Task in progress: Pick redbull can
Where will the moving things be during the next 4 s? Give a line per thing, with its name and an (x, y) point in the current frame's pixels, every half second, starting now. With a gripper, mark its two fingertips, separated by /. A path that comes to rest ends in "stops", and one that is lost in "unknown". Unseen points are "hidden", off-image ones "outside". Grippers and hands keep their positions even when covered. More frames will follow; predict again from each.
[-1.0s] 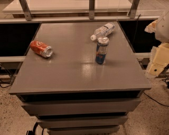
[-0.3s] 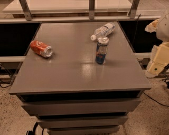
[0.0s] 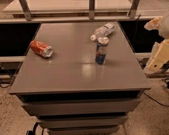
blue and silver Red Bull can: (102, 50) (102, 50) (102, 50) (102, 50) (102, 50) (101, 51) (100, 51) (98, 52) (100, 49)
robot gripper with yellow fingers: (146, 72)/(145, 27) (132, 66)/(134, 25) (118, 62)/(123, 25) (109, 62)/(115, 27) (103, 63)/(109, 31) (99, 64)/(104, 35) (96, 61)/(101, 40) (93, 58)/(97, 44) (94, 54)/(98, 42)

